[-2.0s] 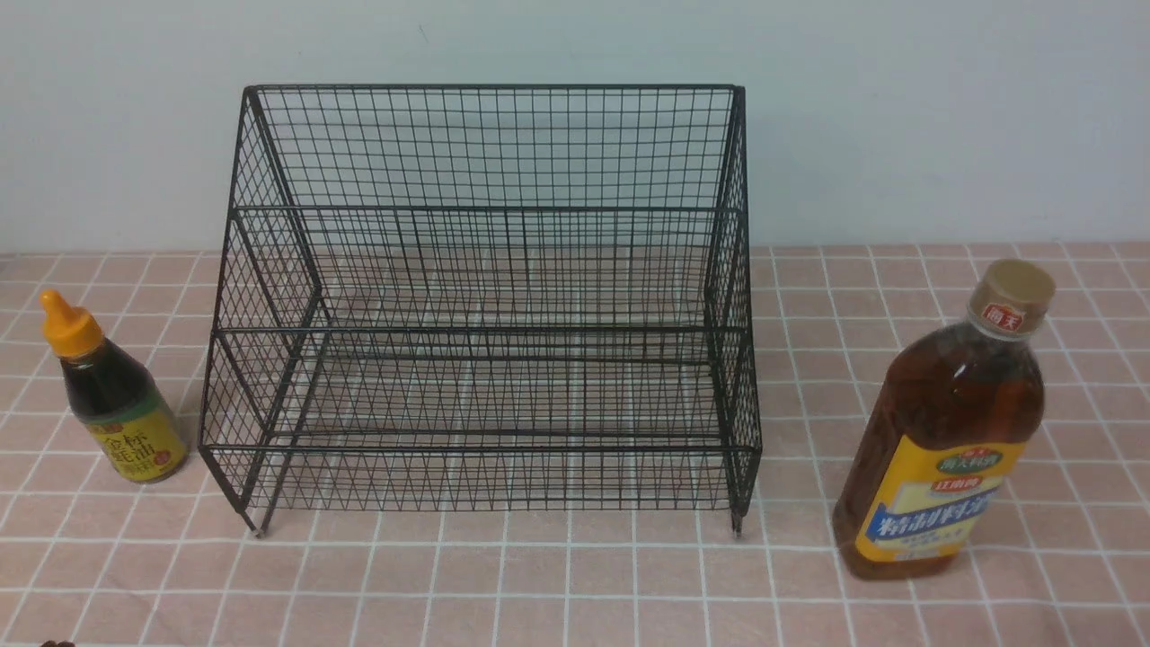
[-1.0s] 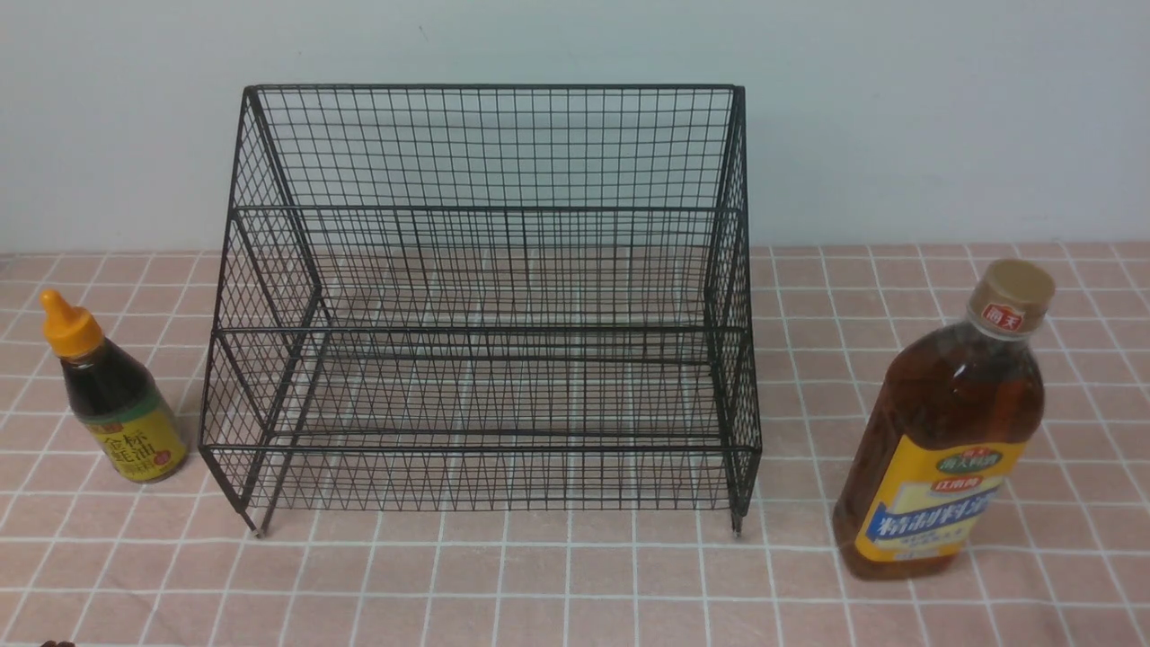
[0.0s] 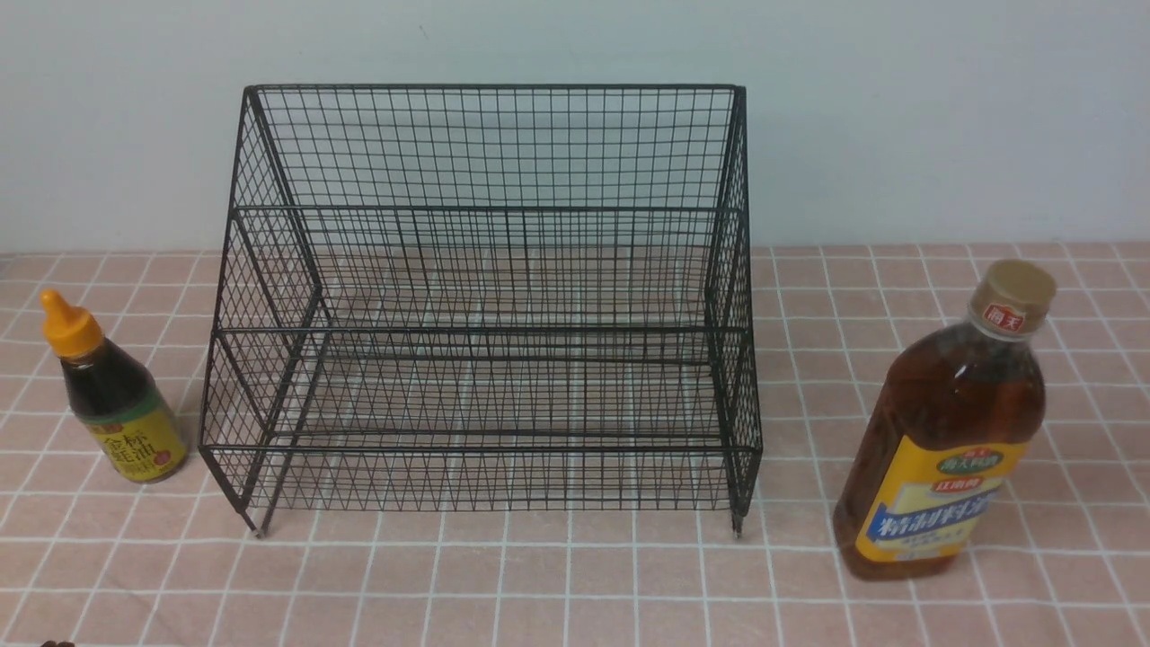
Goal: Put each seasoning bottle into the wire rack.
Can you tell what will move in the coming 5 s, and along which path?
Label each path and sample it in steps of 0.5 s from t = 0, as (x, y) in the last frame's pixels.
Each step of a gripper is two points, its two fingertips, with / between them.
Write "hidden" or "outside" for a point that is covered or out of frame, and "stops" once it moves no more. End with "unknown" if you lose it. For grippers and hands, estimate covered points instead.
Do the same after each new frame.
large amber cooking wine bottle: (945, 430) (945, 430) (952, 429) (961, 428) (983, 312) (913, 134) (720, 118) (695, 99) (689, 137) (697, 182) (686, 230)
right gripper: outside (1121, 331)/(1084, 259) (1083, 325)/(1045, 265) (1035, 319)/(997, 272) (1006, 315)/(969, 277) outside outside outside outside outside (694, 52)/(648, 26)

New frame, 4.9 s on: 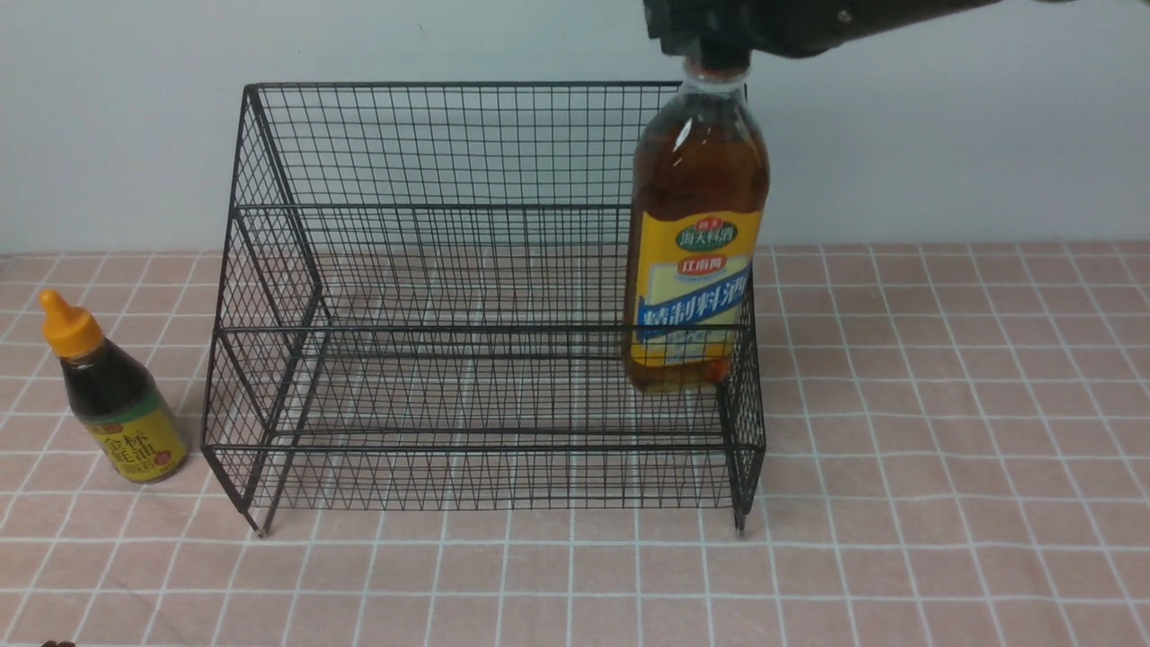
large amber cooking wine bottle: (695, 221) (647, 264) (629, 264) stops
right gripper: (704, 47)/(658, 22) (654, 76)/(607, 43) outside outside outside outside outside outside outside outside outside

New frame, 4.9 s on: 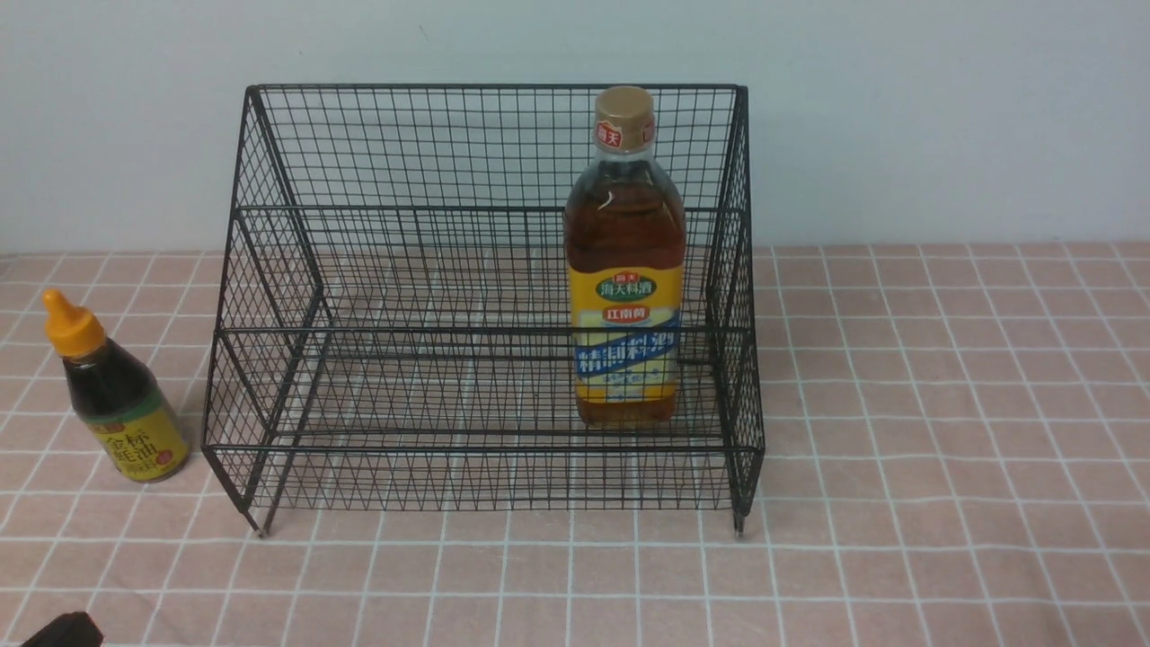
small dark sauce bottle with orange cap: (115, 395) (115, 395) (115, 395) (115, 395) (115, 395) (108, 378) (90, 333) (72, 289) (68, 147) (219, 237) (330, 320)
left gripper: (99, 634)/(83, 616) (97, 528)/(63, 465) (95, 422)/(43, 315) (77, 380)/(54, 297) (58, 338)/(65, 279) (48, 306)/(72, 260) (51, 288)/(73, 240) (53, 270)/(74, 220) (4, 90)/(29, 18) (192, 208)/(219, 140) (331, 304)/(353, 245)

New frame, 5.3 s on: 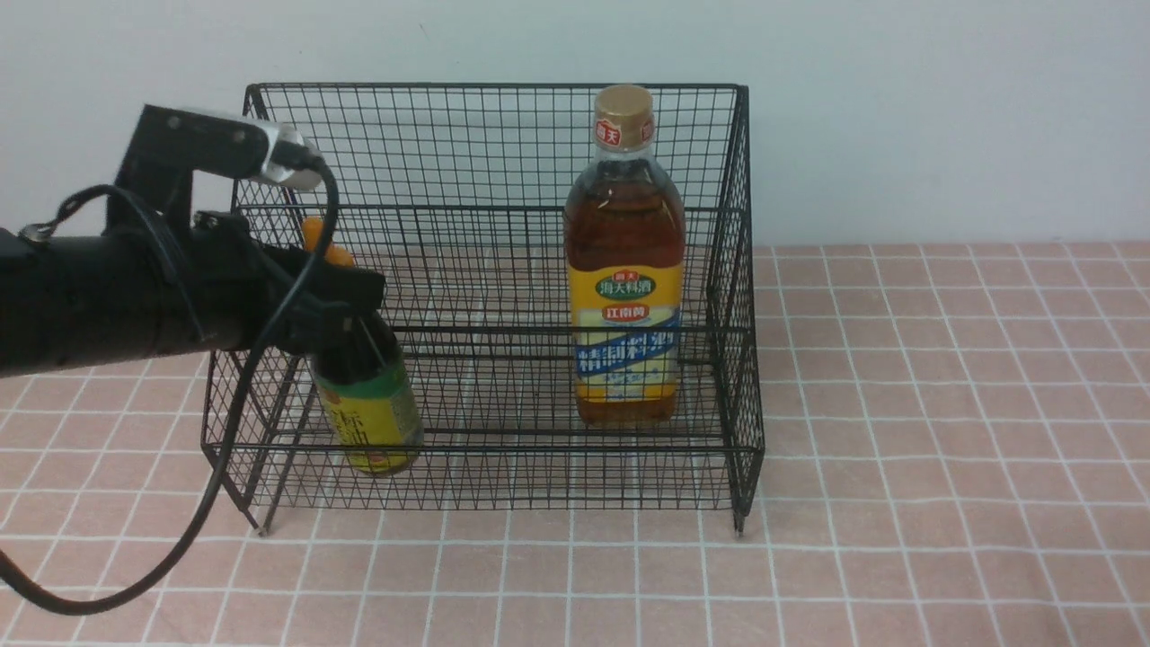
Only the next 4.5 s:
small dark sauce bottle with orange cap: (358, 359) (364, 398) (369, 399) stops
left gripper: (365, 338)/(381, 286) (371, 377)/(389, 331) (339, 298)/(349, 259) (304, 266)/(304, 231) (271, 543)/(262, 501) outside outside outside outside outside

